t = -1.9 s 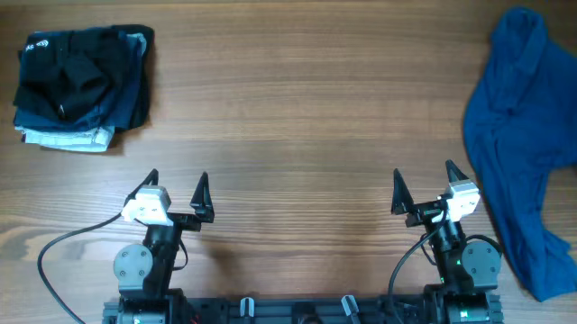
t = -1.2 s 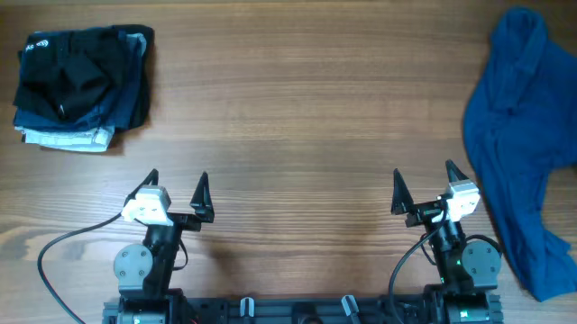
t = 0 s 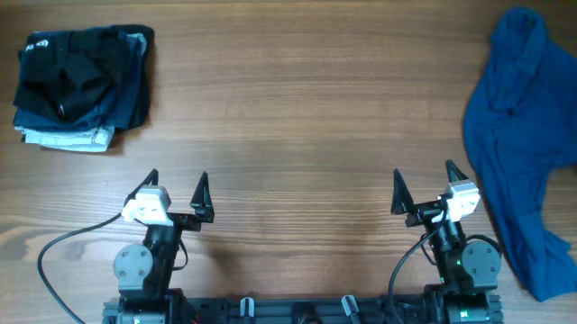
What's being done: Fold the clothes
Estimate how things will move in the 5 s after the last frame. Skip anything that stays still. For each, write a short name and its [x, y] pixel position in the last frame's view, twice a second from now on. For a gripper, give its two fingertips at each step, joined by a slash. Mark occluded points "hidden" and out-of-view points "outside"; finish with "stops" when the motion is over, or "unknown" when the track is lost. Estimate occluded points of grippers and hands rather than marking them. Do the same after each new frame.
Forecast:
blue polo shirt: [530, 144] [530, 144] [530, 144] [530, 144] [530, 144] [530, 144] [530, 144] [530, 144] [530, 144] [523, 144] [461, 137]
robot's left gripper: [156, 171]/[202, 173] [156, 171]/[202, 173] [156, 171]/[202, 173] [156, 171]/[202, 173] [156, 171]/[202, 173] [154, 170]/[200, 172] [151, 113]/[196, 111] [210, 80]/[247, 68] [227, 85]/[264, 75] [222, 84]/[255, 74] [199, 67]/[204, 66]
robot's right gripper: [397, 172]/[445, 162] [397, 172]/[445, 162] [397, 172]/[445, 162] [397, 172]/[445, 162] [397, 172]/[445, 162] [398, 171]/[446, 162] [414, 103]/[468, 92] [461, 30]/[508, 37] [496, 86]/[522, 105] [500, 105]/[506, 109] [396, 61]/[396, 61]

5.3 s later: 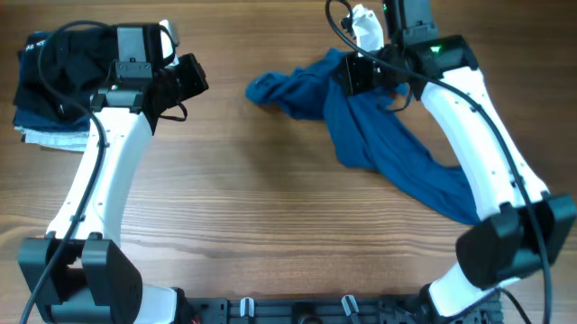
blue polo shirt: [374, 126] [355, 131] [355, 131] [355, 131] [355, 131] [355, 131] [355, 131] [342, 136] [330, 138] stops
robot's left gripper: [197, 75]/[202, 73] [237, 88]/[245, 87] [240, 102]/[262, 101] [237, 97]/[267, 96] [243, 98]/[259, 98] [253, 118]/[267, 117] [256, 113]/[256, 113] [231, 122]/[232, 122] [211, 127]/[253, 109] stops
robot's right gripper: [333, 75]/[334, 75] [336, 83]/[380, 69] [393, 113]/[435, 126] [447, 156]/[487, 184] [450, 176]/[450, 176] [433, 172]/[451, 185] [434, 168]/[444, 175] [414, 148]/[425, 153] [398, 135]/[412, 139] [397, 134]/[413, 138] [395, 127]/[410, 131]

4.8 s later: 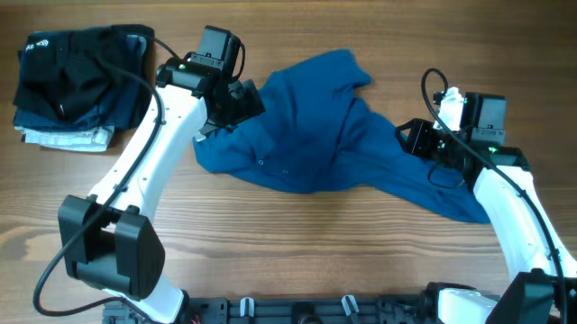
blue polo shirt: [330, 138] [330, 138] [330, 138] [330, 138] [330, 138] [330, 138] [330, 137] [335, 133] [343, 129] stops
robot's left gripper: [211, 127]/[253, 109] [211, 127]/[253, 109] [211, 127]/[253, 109] [211, 127]/[253, 109] [212, 126]/[253, 108] [204, 115]/[246, 97] [204, 111]/[245, 93] [223, 92]/[230, 89] [250, 111]/[263, 110] [255, 142]/[279, 145] [254, 134]/[254, 134]
robot's right gripper: [397, 132]/[413, 136] [393, 133]/[409, 137] [393, 133]/[409, 136] [393, 133]/[410, 136] [405, 162]/[428, 171] [462, 161]/[487, 182] [457, 168]/[472, 180] [498, 101]/[499, 101] [497, 107]/[498, 108] stops

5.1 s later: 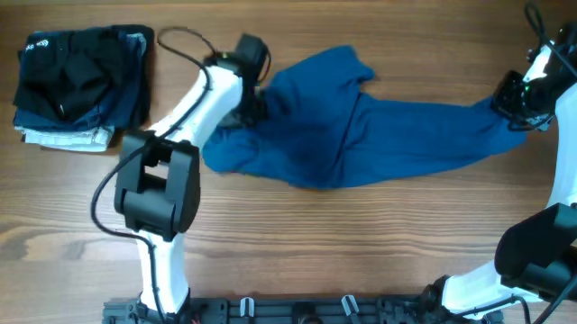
blue polo shirt: [343, 126] [353, 125] [339, 123] [328, 115] [325, 113] [325, 113] [325, 113] [325, 112] [325, 112] [331, 106] [330, 108]
robot's left gripper: [246, 122]/[247, 122] [204, 43]/[204, 43] [198, 53]/[199, 53] [204, 62]/[250, 53] [253, 152]/[285, 154] [285, 203]/[303, 209] [265, 173]/[283, 178] [256, 177]/[272, 181] [279, 181]/[279, 181] [255, 77]/[255, 77] [254, 77]/[255, 77]
robot's right gripper: [496, 109]/[497, 109] [511, 103]/[512, 104] [511, 95]/[512, 95] [457, 76]/[491, 96] [459, 98]/[496, 119] [460, 97]/[497, 118] [460, 97]/[497, 118] [460, 97]/[497, 118] [460, 97]/[497, 118] [440, 119]/[473, 138] [428, 147]/[428, 147]

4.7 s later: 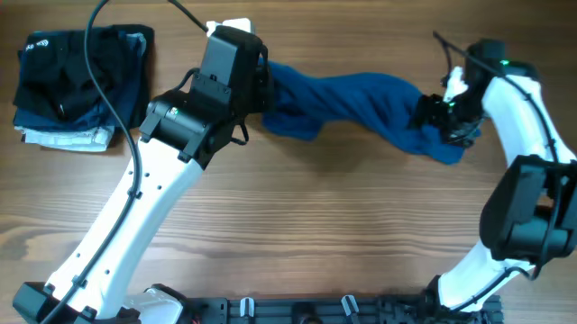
blue polo shirt: [334, 105] [327, 110] [321, 114] [320, 112] [320, 112] [333, 110] [323, 110] [298, 113] [284, 154] [327, 148] [340, 145]
robot's left gripper: [254, 76]/[255, 76] [250, 81]/[250, 81] [200, 78]/[200, 78] [220, 87]/[221, 87] [221, 87]/[221, 87] [221, 86]/[221, 86] [154, 49]/[154, 48] outside [47, 84]/[48, 84] [177, 46]/[177, 46] [237, 7]/[239, 6]
robot's right gripper: [407, 128]/[438, 140] [447, 130]/[448, 131] [458, 120]/[459, 120] [424, 75]/[460, 89] [429, 115]/[449, 123] [486, 81]/[486, 81] [565, 67]/[565, 68] [564, 29]/[564, 29] outside [557, 69]/[558, 69] [453, 36]/[454, 36]

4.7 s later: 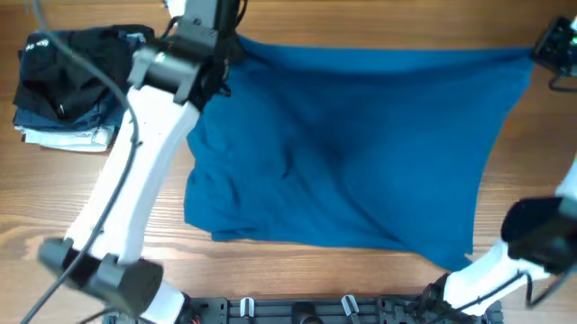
blue polo shirt: [344, 146] [338, 144] [331, 142] [331, 142] [331, 142] [336, 133] stops
robot's left gripper: [207, 33]/[207, 33] [221, 18]/[251, 4] [167, 89]/[211, 69] [203, 184]/[244, 158] [227, 215]/[243, 204] [240, 161]/[241, 161] [234, 202]/[237, 200] [227, 195]/[240, 189] [228, 189]/[229, 188] [223, 186]/[223, 186] [204, 160]/[204, 160]
robot's right gripper: [529, 48]/[530, 48] [450, 35]/[457, 38] [498, 49]/[529, 78] [466, 165]/[504, 199] [440, 169]/[471, 196] [443, 163]/[474, 189] [443, 161]/[472, 186] [443, 161]/[472, 186] [443, 160]/[472, 185] [455, 181]/[486, 216] [442, 207]/[464, 241]

